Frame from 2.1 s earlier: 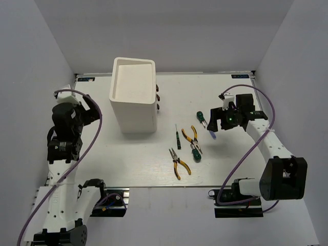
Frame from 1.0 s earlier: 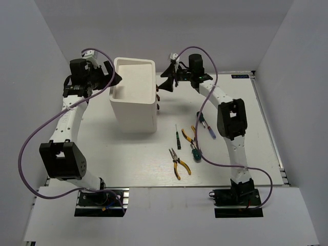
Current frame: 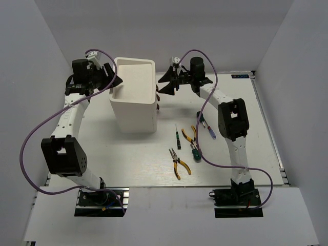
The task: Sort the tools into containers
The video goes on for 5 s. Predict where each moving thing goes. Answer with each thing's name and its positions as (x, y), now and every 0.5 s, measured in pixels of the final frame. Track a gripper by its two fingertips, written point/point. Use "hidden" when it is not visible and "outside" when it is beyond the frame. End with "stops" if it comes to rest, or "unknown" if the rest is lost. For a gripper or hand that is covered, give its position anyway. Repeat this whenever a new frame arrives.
white top drawer: (137, 88) (137, 88) (138, 88) (148, 89) (153, 89) stops
stubby green screwdriver: (201, 119) (201, 119) (201, 119) (201, 119) (201, 119) (201, 119) (201, 119) (199, 111) (193, 77) (167, 79) (162, 90)
robot's left gripper: (113, 83)/(122, 80) (114, 83)/(121, 81) (114, 82)/(119, 81) (115, 82)/(120, 80) (116, 83)/(127, 79) (112, 67)/(116, 66) (99, 92)/(114, 90) (111, 100)/(117, 99) (126, 104)/(131, 104) (129, 107)/(137, 107) (136, 109)/(141, 109)
robot's right gripper: (158, 91)/(158, 82) (156, 91)/(155, 84) (156, 88)/(156, 88) (170, 90)/(170, 90) (177, 95)/(181, 86) (200, 103)/(202, 102) (199, 121)/(205, 117) (199, 121)/(202, 119) (195, 85)/(198, 83) (166, 83)/(169, 82) (165, 88)/(172, 86)

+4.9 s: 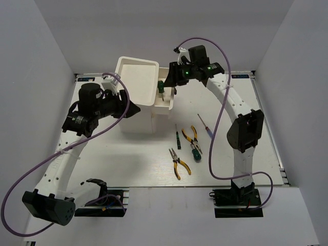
white top drawer: (153, 89) (153, 89) (153, 89) (153, 89) (153, 89) (153, 89) (153, 90) (152, 90) (151, 90) (146, 89) (141, 89)
stubby green screwdriver: (161, 89) (167, 94) (167, 94) (167, 94) (167, 94) (167, 94) (165, 94) (161, 95) hidden hidden hidden
stubby green screwdriver: (196, 154) (196, 154) (196, 154) (195, 151) (193, 137) (177, 96) (168, 90) hidden (166, 93) hidden hidden
robot's left gripper: (133, 108)/(140, 109) (152, 114)/(152, 114) (160, 123)/(168, 126) (159, 127)/(169, 130) (156, 136)/(161, 137) (107, 110)/(121, 104) (94, 124)/(108, 115) (98, 118)/(112, 108) (94, 77)/(98, 74) (106, 89)/(106, 89) (115, 94)/(115, 94)
robot's right gripper: (163, 85)/(169, 84) (192, 116)/(193, 115) (197, 156)/(202, 150) (193, 156)/(198, 151) (192, 139)/(197, 135) (172, 99)/(177, 96) (162, 87)/(167, 84) (161, 88)/(166, 85) (181, 91)/(185, 89) (173, 96)/(173, 96) (162, 89)/(162, 89)

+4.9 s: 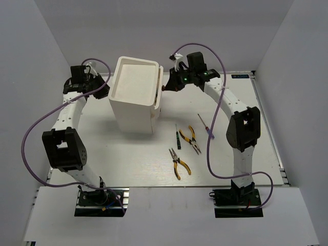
white drawer cabinet: (133, 95) (134, 95) (137, 96) (139, 96) (139, 96) (139, 96) (139, 96) (139, 96) (141, 96) stops
white middle drawer: (139, 98) (139, 98) (141, 98) (142, 99) (142, 99) (142, 99) (142, 99) (147, 99) (156, 100) (161, 100) (161, 100)
white bottom drawer: (140, 108) (140, 108) (142, 108) (143, 109) (143, 109) (143, 109) (143, 109) (143, 109) (145, 109) stops
robot's left gripper: (114, 92)/(114, 92) (114, 97)/(114, 97) (111, 103)/(117, 99) (105, 108)/(117, 101) (101, 111)/(113, 102) (101, 112)/(113, 103) (102, 115)/(114, 106) (101, 114)/(113, 105) (99, 96)/(112, 92) (122, 93)/(126, 93) (151, 118)/(151, 118)
robot's right gripper: (164, 89)/(164, 89) (158, 93)/(158, 93) (160, 101)/(165, 95) (162, 109)/(164, 100) (168, 99)/(170, 90) (165, 103)/(165, 93) (161, 103)/(161, 96) (162, 99)/(162, 99) (180, 101)/(180, 101) (185, 112)/(189, 102) (199, 113)/(200, 112)

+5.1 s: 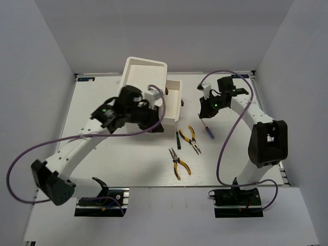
yellow-handled pliers: (178, 164) (178, 164) (178, 164) (180, 164) (186, 127) (183, 95) (180, 84) (179, 84) (177, 88) (174, 91) (173, 94)
robot's left gripper: (163, 130)/(164, 130) (166, 153)/(176, 157) (167, 166)/(176, 169) (177, 167)/(177, 167) (190, 141)/(190, 141) (176, 105)/(177, 106) (176, 89)/(176, 89) (175, 85)/(175, 86) (172, 89)/(172, 90) (169, 93)/(170, 93) (168, 92)/(170, 95)
robot's right gripper: (199, 118)/(200, 117) (192, 132)/(199, 129) (195, 128)/(203, 125) (199, 128)/(207, 127) (204, 125)/(208, 125) (209, 126)/(213, 126) (211, 132)/(215, 132) (212, 132)/(216, 132) (215, 131)/(219, 132) stops

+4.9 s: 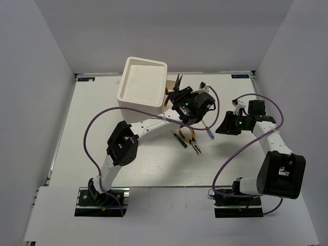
yellow-handled pliers: (174, 92) (169, 107) hidden (169, 108) stops
yellow-handled pliers: (191, 139) (191, 139) (191, 139) (191, 139) (193, 140) (194, 114) (179, 103) (171, 95) (172, 98) (173, 101) (173, 101)
robot's left gripper: (169, 92)/(170, 95) (168, 92)/(171, 96) (163, 77)/(173, 79) (86, 109)/(106, 99) (103, 123)/(123, 116) (121, 129)/(122, 129) (118, 133)/(134, 129) (114, 132)/(129, 127) (112, 114)/(118, 110) (97, 71)/(99, 70) (114, 91)/(118, 89)
robot's right gripper: (216, 131)/(219, 132) (216, 131)/(220, 132) (205, 134)/(207, 134) (192, 130)/(197, 127) (193, 129)/(194, 129) (196, 104)/(197, 104) (175, 92)/(175, 92) (171, 84)/(172, 84) (175, 82)/(176, 82) (190, 92)/(195, 90) (185, 105)/(185, 105)

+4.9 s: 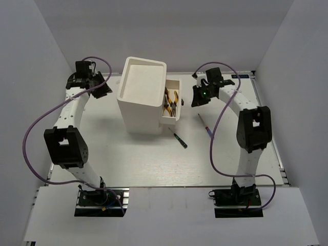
white middle drawer: (161, 100) (149, 100) (145, 100) (145, 100) (145, 100) (145, 100) (145, 99) (147, 98) stops
white bottom drawer: (147, 109) (146, 110) (146, 110) (146, 110) (146, 110) (146, 110) (148, 109) (158, 108) (162, 108) stops
robot's left gripper: (107, 93)/(111, 91) (118, 97)/(122, 95) (113, 101)/(122, 98) (110, 105)/(120, 99) (111, 110)/(121, 104) (111, 110)/(121, 104) (110, 111)/(120, 104) (106, 110)/(116, 102) (123, 84)/(125, 85) (175, 120)/(184, 125) (171, 129)/(181, 134)
robot's right gripper: (192, 106)/(192, 106) (169, 104)/(169, 104) (164, 105)/(165, 105) (164, 122)/(168, 118) (164, 115)/(167, 108) (164, 111)/(164, 110) (166, 110)/(166, 110) (182, 107)/(183, 106) (191, 104)/(191, 104) (206, 129)/(213, 125) (211, 132)/(211, 132)

